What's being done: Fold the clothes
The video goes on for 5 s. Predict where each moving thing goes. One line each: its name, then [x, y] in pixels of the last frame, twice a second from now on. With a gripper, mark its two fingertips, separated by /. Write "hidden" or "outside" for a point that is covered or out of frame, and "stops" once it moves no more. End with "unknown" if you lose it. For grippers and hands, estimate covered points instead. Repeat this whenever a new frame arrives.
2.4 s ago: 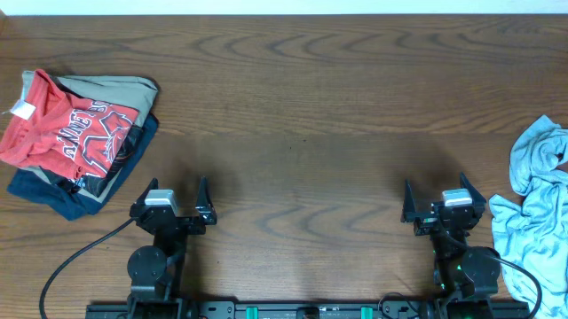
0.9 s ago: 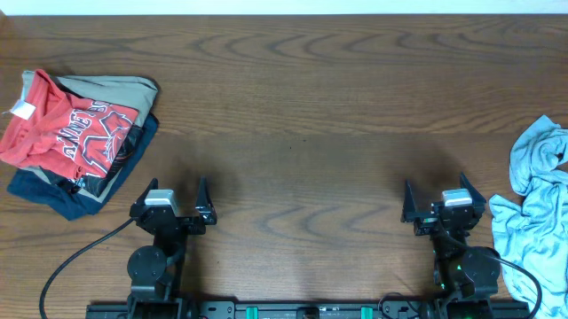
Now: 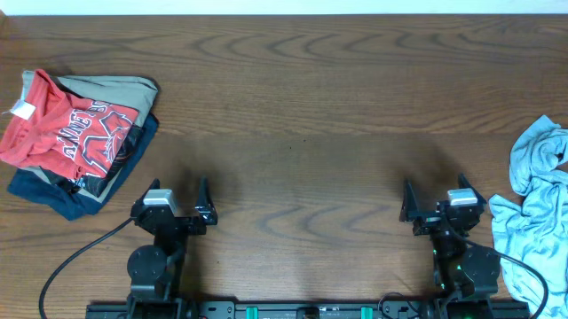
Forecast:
light blue t-shirt: [540, 217] [540, 217] [540, 217] [540, 217] [538, 215] [532, 211] [453, 188] [415, 186] [400, 185] [400, 185] [378, 173]
robot's left gripper: [160, 182]/[205, 181] [163, 192]/[208, 189] [164, 198]/[209, 193] [165, 199]/[209, 195] [165, 199]/[209, 195] [165, 198]/[209, 194] [164, 194]/[209, 190] [169, 191]/[213, 188] [211, 183]/[249, 181] [281, 189]/[315, 190] [332, 201]/[335, 201]
robot's right gripper: [407, 181]/[455, 176] [411, 182]/[458, 182] [424, 173]/[471, 182] [489, 208]/[516, 228] [497, 211]/[519, 230] [473, 197]/[473, 197] [357, 153]/[357, 153] [329, 147]/[365, 139] [416, 169]/[459, 182] [429, 177]/[472, 194] [429, 179]/[472, 196]

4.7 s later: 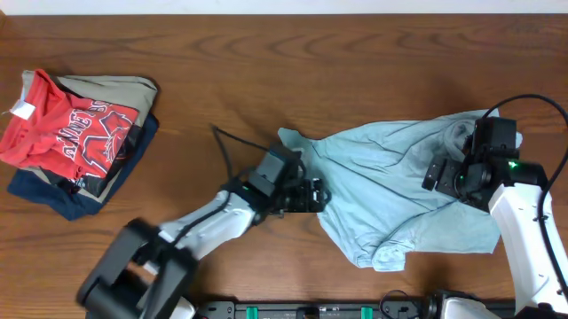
light blue t-shirt: [400, 185] [363, 165] [325, 145] [283, 129] [283, 129] [283, 129] [278, 141] [272, 147] [268, 150] [268, 150] [266, 145]
robot's left gripper: [304, 197]/[334, 198] [320, 189]/[320, 189] [202, 86]/[226, 74] [227, 189]/[261, 174] [250, 188]/[270, 182] [256, 186]/[274, 181] [247, 216]/[248, 215] [194, 225]/[195, 225] [181, 231]/[182, 230] stops
robot's right gripper: [429, 178]/[472, 195] [429, 179]/[472, 196] [430, 180]/[474, 197] [430, 180]/[474, 197] [430, 180]/[474, 197] [430, 180]/[474, 197] [430, 181]/[473, 198] [400, 184]/[437, 194] [387, 174]/[410, 179] [403, 160]/[403, 160] [431, 101]/[470, 115]

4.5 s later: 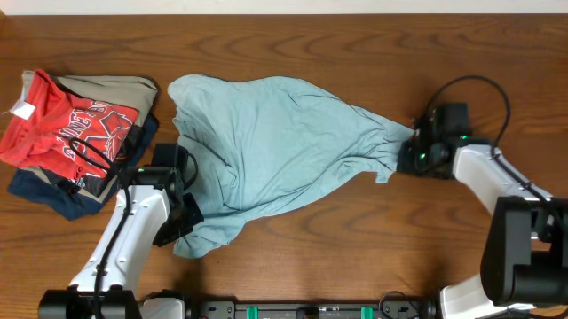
light blue t-shirt: [268, 150] [266, 145] [264, 140] [264, 140] [264, 140] [266, 140] [268, 140] [287, 139] [300, 131] [323, 156] [341, 151]
robot's left gripper: [180, 230]/[181, 230] [180, 227]/[181, 226] [181, 224]/[181, 224] [181, 223]/[182, 223] [181, 223]/[182, 222] [181, 223]/[182, 222] [181, 223]/[182, 222] [174, 180]/[175, 179] [130, 137]/[131, 136] [100, 126]/[101, 126] [175, 60]/[176, 60]
robot's right gripper: [403, 160]/[403, 160] [431, 101]/[470, 115] [391, 137]/[413, 141] [382, 125]/[402, 129] [381, 125]/[395, 128] [386, 130]/[390, 131] [393, 143]/[393, 143] [455, 138]/[455, 138] [531, 115]/[531, 115] outside [545, 71]/[545, 71]

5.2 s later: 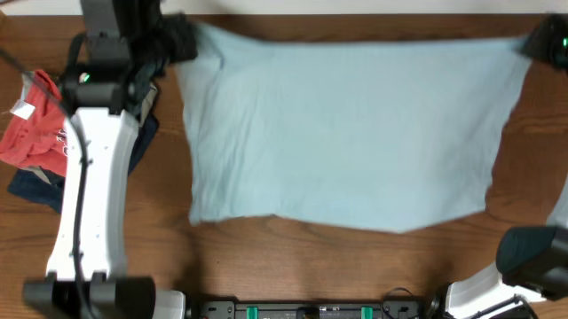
light blue t-shirt: [344, 128] [342, 7] [366, 67] [362, 114] [360, 140] [361, 132] [363, 124] [364, 122] [364, 120] [365, 120] [361, 123]
robot's left gripper: [187, 16]/[188, 15] outside [189, 97]/[190, 96] [224, 195]/[225, 195] [220, 234]/[221, 234] [235, 157]/[236, 156] [245, 122]/[245, 122] [239, 115]/[240, 115] [222, 147]/[247, 137] [216, 165]/[241, 157] [222, 167]/[226, 166]
robot's right gripper: [540, 29]/[540, 29] outside outside [531, 175]/[531, 175] [516, 206]/[516, 206] [513, 167]/[513, 167] [521, 154]/[521, 154] [526, 146]/[527, 146] [501, 154]/[519, 168] [488, 184]/[502, 195] [495, 192]/[496, 193]

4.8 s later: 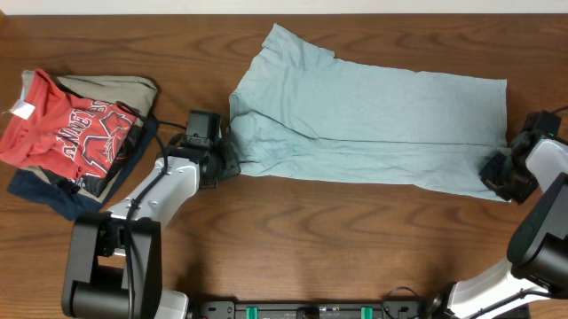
light blue t-shirt: [366, 120] [355, 129] [346, 138] [342, 142] [342, 142] [344, 150] [347, 168] [349, 175] stops
robot's left gripper: [222, 166]/[234, 162] [220, 185]/[221, 185] [212, 219]/[213, 219] [212, 218]/[213, 218] [212, 218]/[213, 217] [211, 220]/[212, 220] [206, 239]/[208, 238] [204, 210]/[221, 206] [252, 207]/[268, 209] [271, 216]/[289, 223] [276, 215]/[291, 225]
robot's right gripper: [493, 189]/[498, 193] [498, 202]/[498, 202] [496, 211]/[498, 212] [485, 186]/[506, 202] [477, 178]/[497, 193] [494, 214]/[494, 214] [511, 234]/[515, 240] [508, 210]/[523, 229] [495, 211]/[504, 224] [490, 214]/[499, 227] [490, 214]/[499, 227]

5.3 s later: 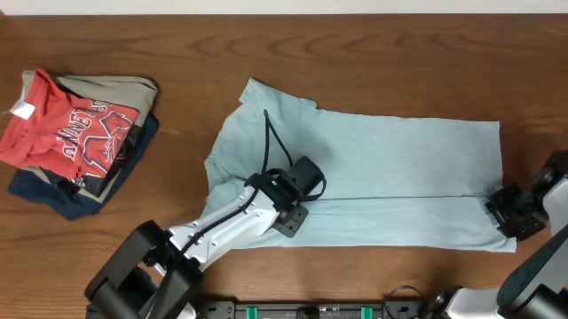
robot's left gripper: [279, 211]/[294, 221] [281, 214]/[291, 221] [284, 216]/[286, 218] [285, 208]/[285, 208] [260, 166]/[277, 173] [248, 155]/[267, 159] [245, 165]/[265, 167] [245, 167]/[265, 169] [243, 166]/[264, 168] [228, 106]/[253, 108] [240, 94]/[262, 94]
robot's right gripper: [490, 214]/[499, 227] [490, 214]/[498, 227] [490, 214]/[498, 227] [490, 214]/[498, 227] [489, 214]/[498, 227] [495, 186]/[508, 203] [484, 210]/[484, 210] [488, 195]/[489, 196] [478, 173]/[481, 178] [454, 140]/[470, 148] [441, 151]/[460, 159]

